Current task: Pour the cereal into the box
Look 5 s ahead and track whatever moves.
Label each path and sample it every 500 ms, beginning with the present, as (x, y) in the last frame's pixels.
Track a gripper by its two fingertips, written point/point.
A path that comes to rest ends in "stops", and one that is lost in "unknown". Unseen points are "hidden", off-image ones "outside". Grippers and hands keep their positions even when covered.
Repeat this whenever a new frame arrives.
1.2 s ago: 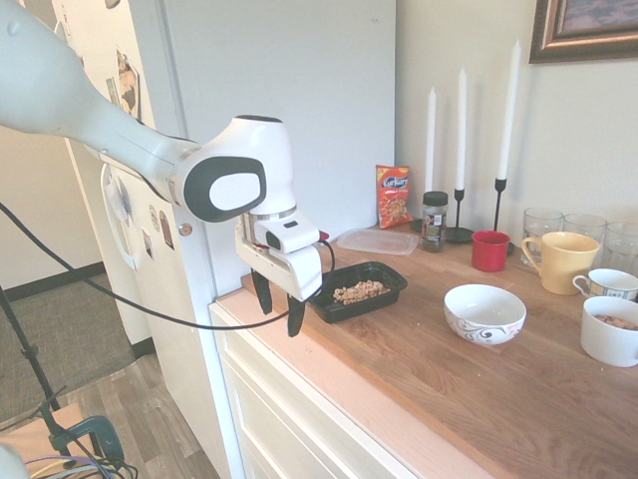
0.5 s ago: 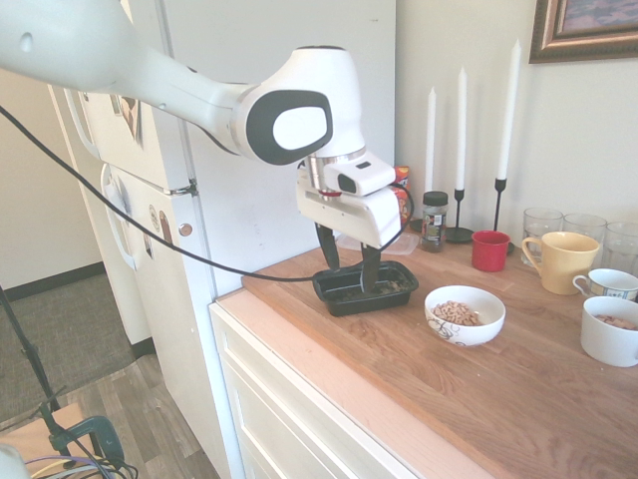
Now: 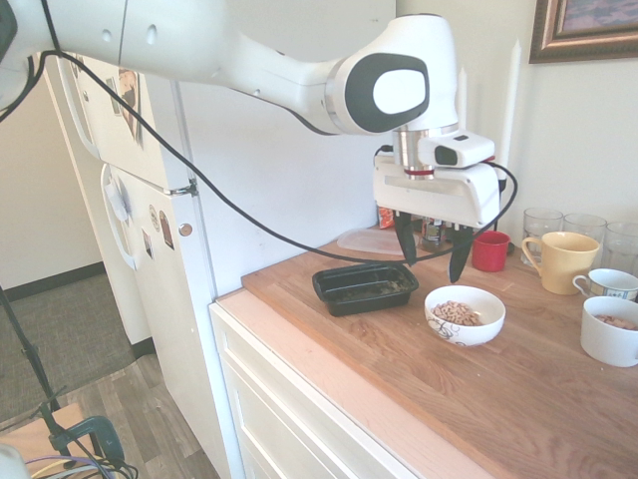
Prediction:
white patterned bowl: (465, 315) (465, 315) (465, 315) (465, 315) (464, 315) (463, 314) (460, 312) (454, 306) (429, 268) (408, 240) (406, 240)
robot gripper: (412, 265)/(453, 282) (454, 290)/(494, 313) (465, 312)/(501, 344) (469, 329)/(498, 362) (471, 332)/(489, 355) (473, 335)/(484, 350) (472, 330)/(483, 345) (470, 316)/(480, 331) (450, 269)/(460, 283) (426, 232)/(437, 242) (419, 225)/(431, 231)

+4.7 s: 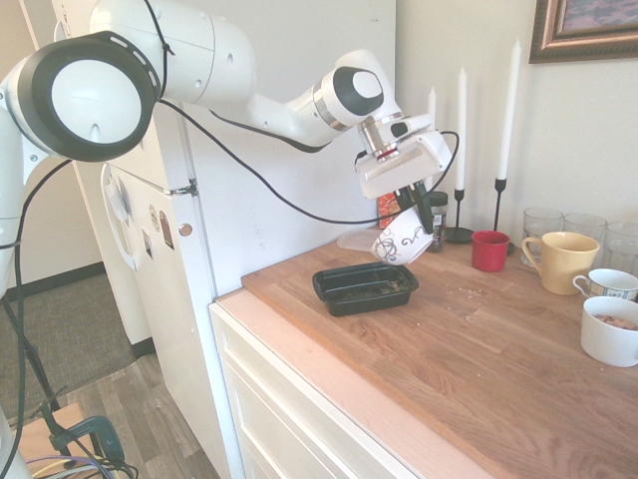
white patterned bowl: (403, 237) (408, 242) (410, 244) (409, 241) (404, 235) (403, 229) (417, 219) (439, 224) (460, 267) (459, 284) (465, 302)
cereal pieces: hidden (394, 269) (386, 278) (379, 287) stops
robot gripper: (420, 226)/(431, 234) (419, 224)/(431, 229) (417, 223)/(430, 224) (412, 219)/(425, 217) (403, 213)/(415, 208) (400, 206)/(412, 201) (423, 200)/(435, 201) (454, 210)/(468, 218) (477, 269)/(489, 286) (474, 300)/(480, 318) (480, 321)/(484, 340)

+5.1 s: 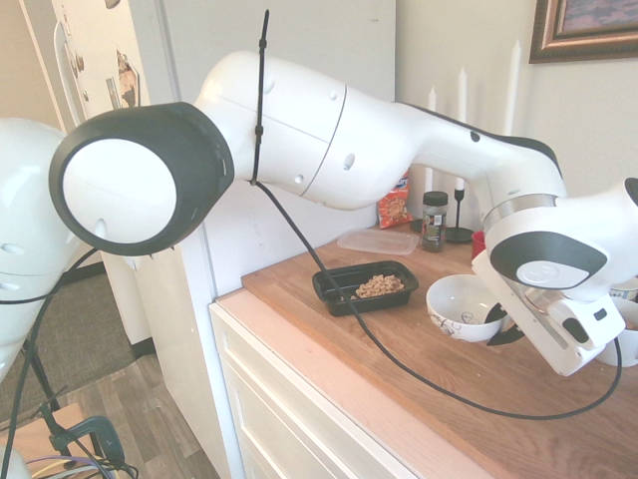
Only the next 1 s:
white patterned bowl: (467, 307) (472, 324) (474, 326)
robot gripper: (482, 325)/(486, 345) (485, 342)/(489, 361) (487, 342)/(495, 365)

